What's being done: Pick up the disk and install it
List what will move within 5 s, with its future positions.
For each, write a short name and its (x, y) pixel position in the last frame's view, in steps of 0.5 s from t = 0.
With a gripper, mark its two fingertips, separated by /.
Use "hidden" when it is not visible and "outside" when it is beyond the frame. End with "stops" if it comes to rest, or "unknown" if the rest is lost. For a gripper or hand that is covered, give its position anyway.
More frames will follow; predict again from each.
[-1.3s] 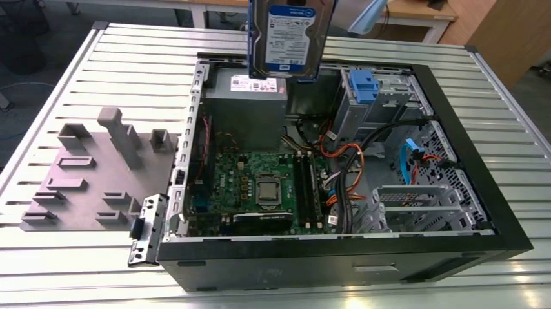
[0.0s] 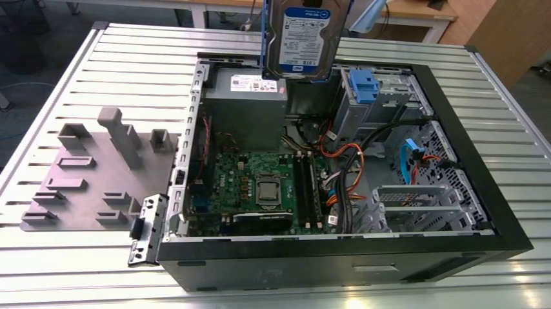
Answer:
hard disk in blue caddy: (304, 33) (305, 33) (306, 33) (307, 33) (308, 34) (310, 34) (311, 34) (311, 34) (314, 35) stops
gripper: outside/(312, 9) outside/(312, 10) outside/(313, 10) outside/(317, 10) (317, 0)/(320, 10) (318, 0)/(320, 10) (318, 0)/(320, 10) (319, 0)/(321, 10) (322, 1)/(325, 11) stops

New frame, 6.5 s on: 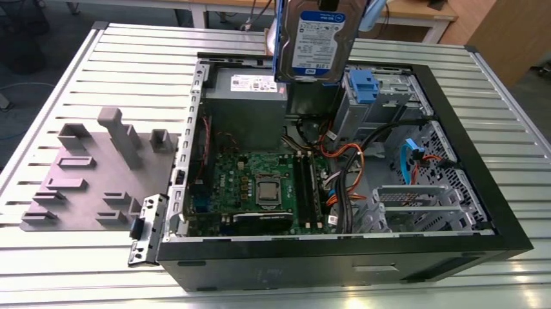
hard disk in blue caddy: (318, 37) (318, 37) (318, 38) (318, 39) (319, 40) (319, 41) (319, 42) (319, 43) (320, 45) stops
gripper: (325, 2)/(327, 13) (325, 3)/(327, 13) (325, 3)/(328, 14) (325, 4)/(328, 14) (325, 4)/(328, 15) (326, 7)/(329, 17) (326, 7)/(329, 18) (327, 9)/(330, 19) (327, 10)/(330, 21) stops

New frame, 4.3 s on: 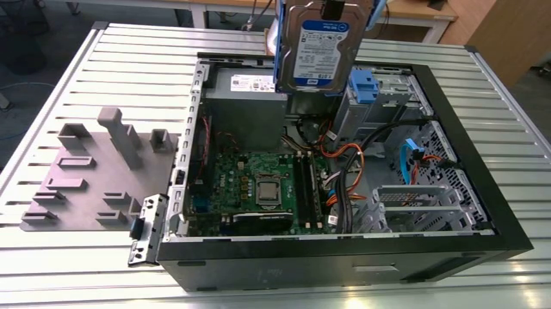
hard disk in blue caddy: (320, 46) (321, 48) (321, 49) (321, 50) (321, 51) (322, 52) (322, 54) (322, 55) (323, 57) stops
gripper: (328, 11)/(331, 22) (328, 13)/(331, 23) (328, 14)/(332, 24) (328, 14)/(332, 25) (329, 14)/(332, 25) (329, 15)/(332, 26) (329, 17)/(333, 27) (330, 18)/(333, 29) (331, 20)/(334, 31) (331, 22)/(335, 33) (332, 24)/(336, 36)

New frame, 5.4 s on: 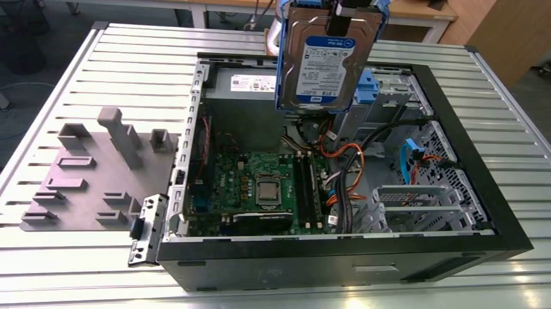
hard disk in blue caddy: (325, 63) (325, 64) (325, 65) (325, 66) (325, 67) (326, 69) (327, 73) (328, 76) (330, 81) (331, 85) (332, 89)
gripper: (333, 25)/(336, 37) (333, 25)/(336, 37) (333, 26)/(337, 38) (333, 27)/(337, 39) (334, 29)/(338, 40) (335, 31)/(339, 43) (336, 34)/(340, 46) (337, 38)/(341, 50) (339, 42)/(343, 54) (340, 46)/(345, 59) (342, 50)/(346, 63)

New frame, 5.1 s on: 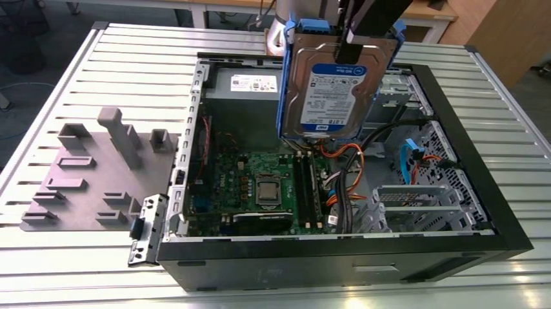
hard disk in blue caddy: (332, 90) (334, 94) (335, 99) (336, 100) (336, 101) (337, 102) (337, 104) (337, 104) (337, 105) (338, 108) (339, 112)
gripper: (342, 50)/(347, 64) (343, 54)/(348, 68) (345, 58)/(350, 72) (345, 59)/(350, 74) (345, 60)/(351, 74) (346, 61)/(351, 76) (346, 62)/(351, 77) (346, 62)/(352, 77) (347, 63)/(352, 78) (348, 66)/(353, 81) (349, 70)/(354, 85)

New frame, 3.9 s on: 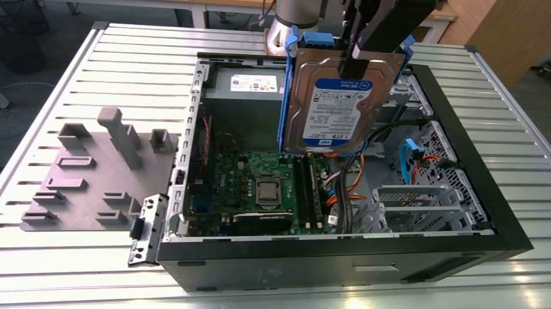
hard disk in blue caddy: (337, 104) (338, 107) (338, 111) (339, 115) (340, 118) (341, 119) (342, 121) (343, 125) (345, 130) (346, 134) (347, 138)
gripper: (347, 63)/(352, 78) (347, 65)/(353, 80) (349, 69)/(354, 84) (350, 73)/(356, 89) (351, 76)/(357, 92) (351, 76)/(357, 92) (352, 78)/(358, 94) (354, 82)/(360, 99) (355, 87)/(361, 104) (357, 91)/(363, 109) (358, 95)/(365, 113)

